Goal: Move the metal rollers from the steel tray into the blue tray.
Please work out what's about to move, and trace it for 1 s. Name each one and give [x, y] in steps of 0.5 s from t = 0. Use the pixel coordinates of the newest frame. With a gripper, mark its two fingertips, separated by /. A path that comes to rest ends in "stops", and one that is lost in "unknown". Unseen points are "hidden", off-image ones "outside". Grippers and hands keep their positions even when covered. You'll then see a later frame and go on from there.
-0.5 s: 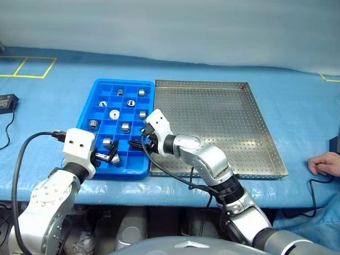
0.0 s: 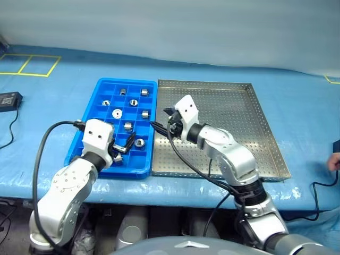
metal roller: [139, 143] [133, 147] [130, 148]
left gripper: [135, 132]/[134, 136] [147, 125]/[145, 130] [144, 126]/[143, 131]
right gripper: [150, 123]/[152, 122] [170, 119]/[173, 118] [177, 126]/[180, 125]

